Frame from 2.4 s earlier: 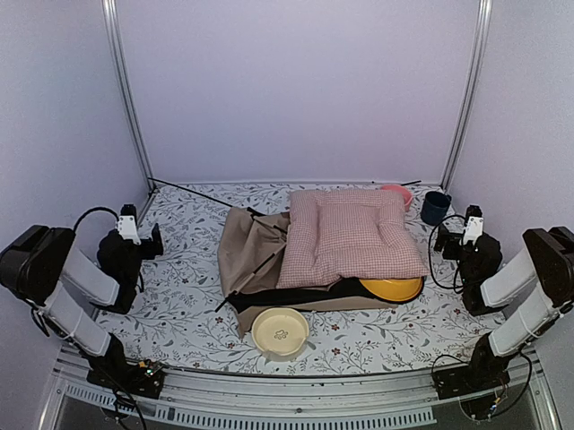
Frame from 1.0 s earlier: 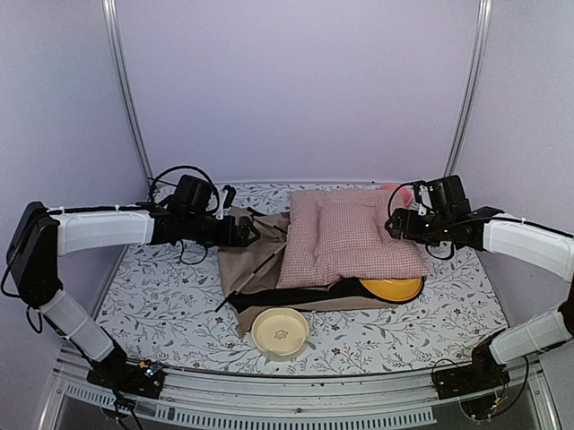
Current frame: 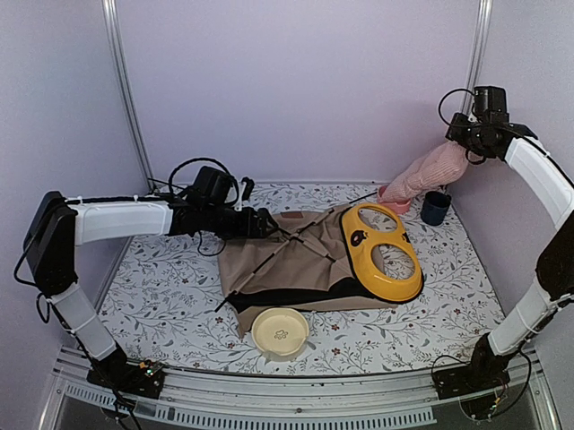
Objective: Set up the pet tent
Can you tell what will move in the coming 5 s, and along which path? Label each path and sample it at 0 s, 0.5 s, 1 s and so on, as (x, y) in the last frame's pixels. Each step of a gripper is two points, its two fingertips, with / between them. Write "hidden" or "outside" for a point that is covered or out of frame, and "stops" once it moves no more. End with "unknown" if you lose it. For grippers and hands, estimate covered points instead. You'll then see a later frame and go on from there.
beige fabric pet tent with black poles: (300, 262) (300, 262) (300, 262) (297, 255) (290, 245) (283, 234) (277, 243) (281, 231) (293, 223) (306, 213) (315, 217)
pink checked cushion: (426, 172) (436, 196) stops
yellow double bowl holder: (381, 252) (381, 252) (381, 252) (391, 252) (407, 252) (413, 253) stops
robot's left gripper: (250, 230)/(277, 228) (248, 249)/(269, 249) (271, 264)/(283, 267) (265, 260)/(266, 261) (243, 234)/(245, 234) (234, 218)/(235, 218) (223, 230)/(224, 230) (224, 229)/(225, 229) (237, 220)/(238, 220) (256, 206)/(257, 207) (265, 206)/(266, 206)
robot's right gripper: (447, 129)/(465, 139) (380, 182)/(410, 187) (353, 245)/(381, 245) (367, 254)/(369, 254) (396, 256)/(401, 257) (384, 243)/(405, 248) (365, 198)/(389, 208) (351, 162)/(370, 178) (359, 125)/(380, 139) (328, 184)/(347, 190) (266, 252)/(283, 254)

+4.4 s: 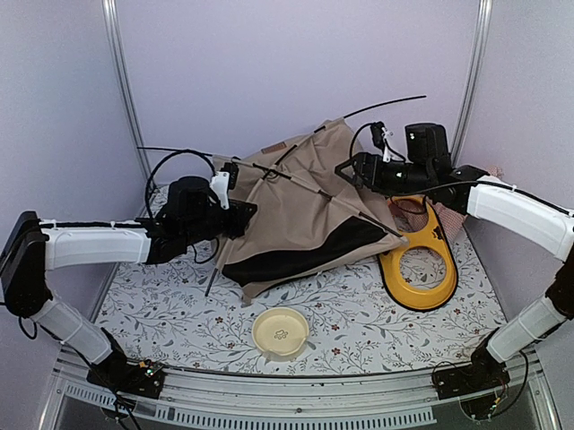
beige fabric pet tent with black poles: (305, 213) (315, 215) (318, 224) (317, 222) (317, 221) (316, 185) (319, 154) (331, 137) (342, 133) stops
robot's left gripper: (254, 207)/(255, 207) (264, 206)/(265, 206) (270, 220)/(271, 220) (270, 220)/(271, 220) (272, 221)/(273, 221) (257, 198)/(270, 203) (224, 121)/(240, 126) (230, 150)/(247, 166) (234, 180)/(244, 191) (247, 194)/(251, 199) (258, 189)/(259, 191)
robot's right gripper: (335, 171)/(354, 178) (267, 249)/(283, 250) (276, 189)/(298, 198) (266, 190)/(288, 200) (266, 197)/(282, 204) (275, 198)/(277, 198) (286, 169)/(288, 169) (310, 166)/(312, 166) (323, 161)/(325, 160) (325, 162)/(326, 161) (318, 152)/(328, 146)

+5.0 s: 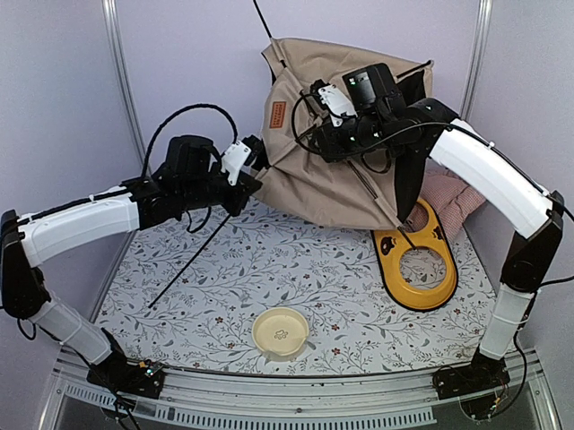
beige fabric pet tent with black poles: (343, 133) (302, 89) (291, 61) (298, 44) (300, 34) (301, 33) (300, 37) (298, 42) (297, 36) (297, 32) (296, 30)
robot's left gripper: (257, 182)/(258, 184) (246, 143)/(248, 143) (259, 120)/(261, 120) (270, 99)/(272, 99) (275, 89)/(277, 89) (278, 93)/(280, 92) (279, 88)/(281, 88) (261, 130)/(275, 130) (224, 158)/(244, 162) (246, 142)/(268, 152) (252, 122)/(269, 130)
robot's right gripper: (310, 146)/(329, 137) (295, 119)/(333, 106) (289, 204)/(316, 191) (272, 249)/(289, 240) (268, 262)/(279, 257) (268, 261)/(275, 258) (274, 267)/(274, 266) (268, 279)/(268, 279) (262, 275)/(263, 274) (257, 275)/(258, 275) (254, 272)/(255, 271)

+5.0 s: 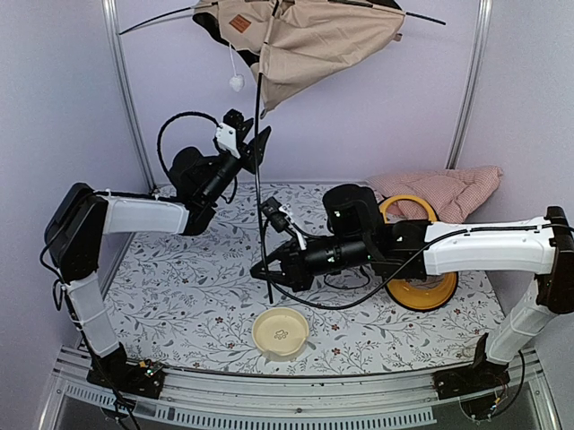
beige fabric pet tent with black poles: (296, 30) (297, 25) (297, 25) (297, 26) (295, 29) (302, 94) (311, 162) (314, 191) (311, 189) stops
robot's left gripper: (253, 121)/(268, 129) (259, 119)/(270, 125) (258, 113)/(268, 119) (260, 114)/(266, 117) (262, 119)/(263, 119) (269, 197)/(269, 197) (260, 255)/(260, 255) (257, 278)/(258, 278) (259, 286)/(259, 286) (259, 298)/(259, 298) (256, 304)/(256, 305)
robot's right gripper: (253, 271)/(254, 270) (252, 269)/(253, 268) (251, 270)/(252, 269) (252, 269)/(252, 268) (252, 269)/(253, 268) (262, 319)/(262, 318) (262, 316)/(263, 316) (257, 296)/(258, 296) (250, 272)/(251, 272) (241, 259)/(242, 259) (239, 252)/(240, 252)

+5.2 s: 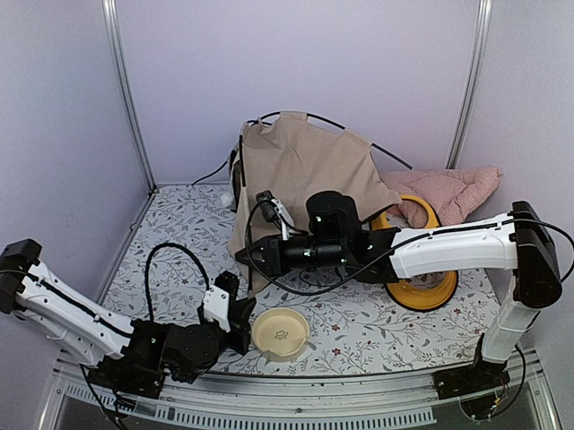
robot's left gripper: (255, 305)/(255, 305) (256, 306)/(256, 306) (256, 306)/(256, 306) (256, 307)/(256, 307) (253, 308)/(253, 308) (253, 308)/(253, 308) (251, 306)/(251, 306) (249, 306)/(249, 306) (249, 307)/(249, 307) (247, 308)/(247, 308) (242, 301)/(252, 310)
robot's right gripper: (240, 252)/(241, 252) (239, 251)/(240, 251) (239, 251)/(240, 251) (238, 252)/(239, 252) (236, 252)/(237, 252) (236, 252)/(237, 252) (235, 250)/(236, 250) (234, 251)/(235, 251) (235, 260)/(236, 260) (233, 263)/(234, 262) (238, 258)/(240, 258)

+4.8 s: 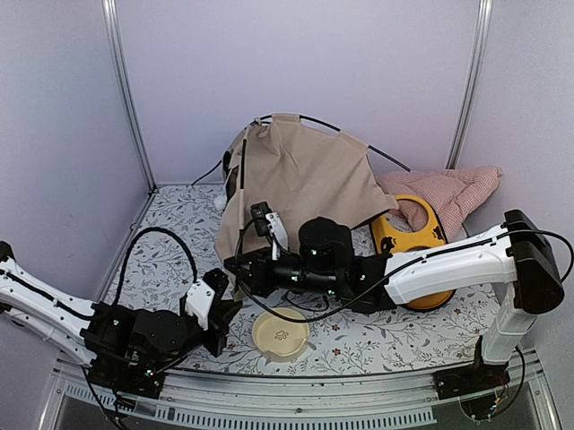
beige fabric pet tent with black poles: (299, 191) (313, 189) (312, 199) (307, 213) (307, 213) (281, 204) (269, 202) (264, 202) (263, 205) (260, 201) (235, 205)
robot's left gripper: (242, 306)/(242, 306) (232, 269)/(250, 280) (227, 176)/(252, 177) (243, 188)/(266, 192) (270, 167)/(278, 169) (258, 151)/(260, 152) (236, 143)/(237, 143) (239, 147)/(240, 148) (232, 150)/(233, 151) (227, 146)/(231, 148) (206, 117)/(227, 127)
robot's right gripper: (229, 261)/(230, 261) (245, 259)/(247, 259) (241, 277)/(252, 272) (253, 273)/(282, 258) (333, 196)/(364, 191) (348, 170)/(377, 165) (338, 211)/(353, 203) (324, 240)/(332, 235) (325, 267)/(326, 267) (325, 279)/(326, 279) (301, 258)/(302, 258)

